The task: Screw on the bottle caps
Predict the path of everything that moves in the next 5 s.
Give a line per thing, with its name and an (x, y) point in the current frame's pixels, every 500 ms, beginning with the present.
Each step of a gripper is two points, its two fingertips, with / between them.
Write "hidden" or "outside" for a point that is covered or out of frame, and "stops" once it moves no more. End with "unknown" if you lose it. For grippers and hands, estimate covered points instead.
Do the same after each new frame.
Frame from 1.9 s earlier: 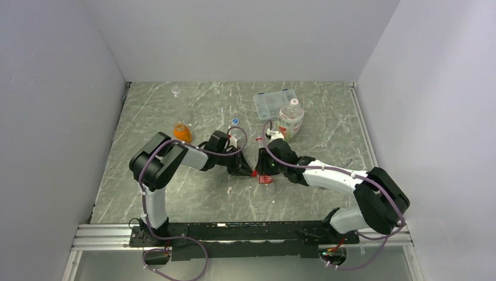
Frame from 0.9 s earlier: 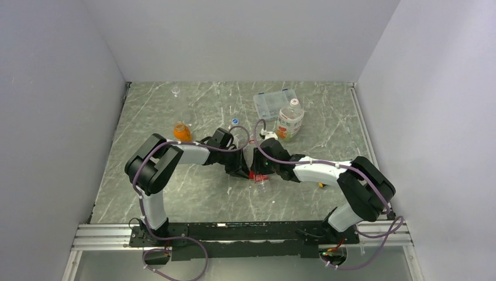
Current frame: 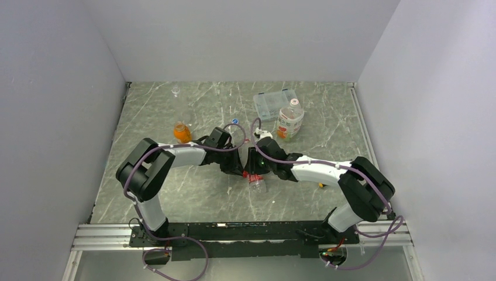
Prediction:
clear bottle with red label: (253, 168) (251, 169) (257, 169) (263, 168) (273, 172) (274, 173) (272, 174) (264, 178) (260, 181) stops
red bottle cap: (245, 175) (241, 176) (239, 176) (237, 176) (236, 176) (236, 176) (237, 165) (237, 145) (235, 145) (231, 149) (230, 151)
robot's left gripper: (243, 174)/(245, 174) (241, 174)/(241, 174) (230, 172)/(231, 172) (229, 169)/(239, 170) (229, 174)/(240, 178) (231, 173)/(240, 177) (234, 173)/(239, 175) (233, 129)/(238, 129) (236, 144)/(239, 144) (231, 146)/(234, 146) (231, 150)/(234, 149)
robot's right gripper: (246, 169)/(252, 168) (243, 171)/(249, 170) (241, 171)/(247, 170) (249, 167)/(256, 166) (265, 171)/(273, 170) (266, 171)/(273, 171) (265, 173)/(272, 172) (256, 181)/(262, 177) (253, 183)/(259, 177) stops

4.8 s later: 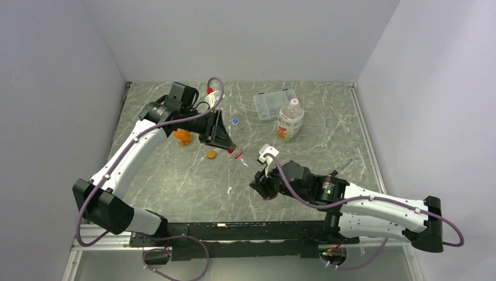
clear bottle with red label: (257, 180) (255, 181) (255, 181) (255, 181) (254, 182) (253, 179) (252, 175) (250, 174) (248, 163) (248, 152) (249, 141)
red bottle cap: (230, 150) (231, 153) (231, 154) (232, 155) (232, 156) (233, 151) (238, 143) (241, 140) (243, 129) (244, 118) (245, 108)
robot's left gripper: (232, 148)/(234, 148) (232, 151)/(234, 151) (231, 155)/(233, 155) (232, 153)/(235, 152) (232, 156)/(233, 156) (233, 149)/(235, 150) (240, 140)/(240, 144) (242, 142)/(239, 148) (242, 138)/(238, 155) (218, 105)/(232, 119) (221, 88)/(239, 95)
robot's right gripper: (251, 183)/(256, 177) (249, 185)/(254, 178) (251, 184)/(257, 178) (249, 184)/(255, 178) (248, 188)/(253, 181) (246, 183)/(251, 177) (241, 183)/(243, 176) (239, 186)/(240, 178) (238, 172)/(238, 163) (243, 142)/(249, 136) (239, 138)/(246, 133)

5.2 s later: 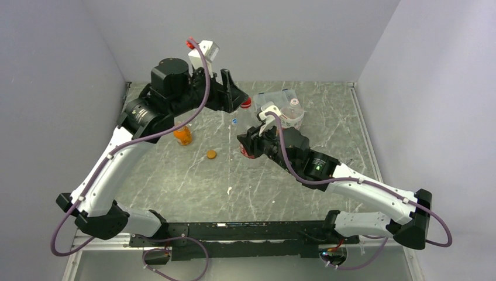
clear bottle with red label: (249, 135) (249, 136) (249, 136) (249, 139) (247, 148) (245, 150) (243, 142) (244, 139) (244, 136) (245, 134) (245, 132)
red bottle cap: (246, 102) (245, 103) (245, 103) (244, 107) (243, 116) (240, 116) (239, 108) (239, 106) (239, 104) (239, 102) (239, 100)
robot's left gripper: (229, 90)/(247, 96) (237, 93)/(251, 96) (243, 94)/(251, 96) (245, 97)/(251, 99) (248, 105)/(251, 111) (244, 108)/(247, 119) (223, 85)/(239, 101) (200, 83)/(225, 88) (205, 88)/(229, 92) (219, 89)/(241, 91) (229, 92)/(246, 94)
robot's right gripper: (238, 136)/(245, 131) (237, 136)/(244, 131) (237, 136)/(244, 131) (238, 140)/(244, 134) (235, 154)/(237, 147) (234, 161)/(234, 152) (232, 149)/(234, 141) (234, 139)/(239, 133) (237, 135)/(244, 131) stops

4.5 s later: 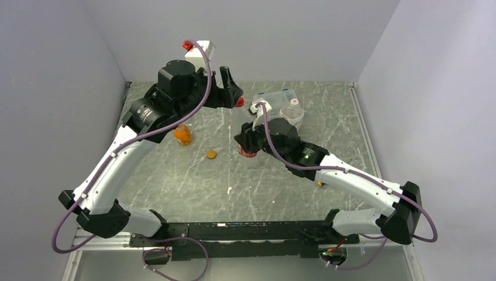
robot's left gripper: (220, 88)/(242, 91) (229, 93)/(246, 94) (237, 95)/(244, 96) (239, 100)/(245, 102) (236, 106)/(244, 122) (214, 76)/(235, 84) (221, 83)/(239, 85) (226, 89)/(240, 89) (232, 91)/(240, 91) (234, 95)/(241, 96) (228, 102)/(234, 110)
robot's right gripper: (236, 136)/(243, 132) (235, 135)/(242, 130) (233, 135)/(240, 131) (230, 144)/(234, 138) (230, 156)/(229, 149) (233, 136)/(238, 132) (233, 132)/(239, 129) (232, 131)/(239, 128) (231, 131)/(238, 128) (232, 138)/(237, 134) (231, 151)/(231, 144)

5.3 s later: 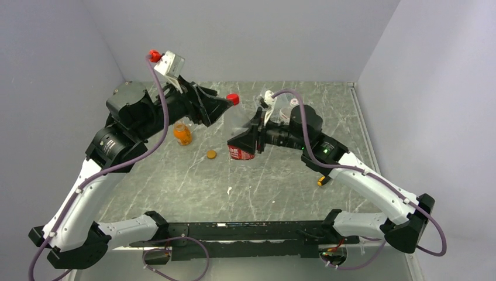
robot's left gripper: (217, 92)/(232, 101) (221, 86)/(235, 89) (222, 88)/(235, 90) (225, 91)/(234, 92) (228, 94)/(235, 95) (228, 102)/(233, 105) (221, 100)/(230, 105) (216, 94)/(233, 99) (221, 90)/(236, 92) (222, 90)/(235, 91) (227, 92)/(234, 92)

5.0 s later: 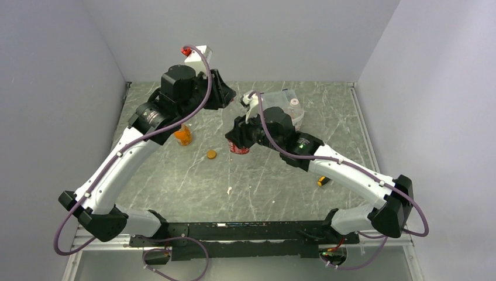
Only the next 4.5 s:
clear bottle with red label: (236, 129) (238, 134) (239, 133) (237, 133) (235, 133) (235, 129) (254, 125) (261, 124) stops
red bottle cap: (230, 96) (228, 102) (229, 100) (228, 101) (227, 104) (229, 102) (254, 105) (262, 107) stops
robot's left gripper: (227, 92)/(234, 92) (226, 96)/(231, 98) (222, 95)/(232, 99) (227, 98)/(233, 101) (226, 100)/(232, 102) (223, 100)/(229, 102) (254, 102)/(260, 106) (262, 105)/(268, 109) stops
robot's right gripper: (226, 134)/(232, 130) (229, 142)/(231, 137) (229, 141)/(230, 136) (227, 141)/(229, 136) (227, 139)/(236, 130) (243, 134)/(261, 124) (286, 116)/(308, 120) (294, 113)/(315, 118) (292, 114)/(314, 119) (291, 117)/(312, 122)

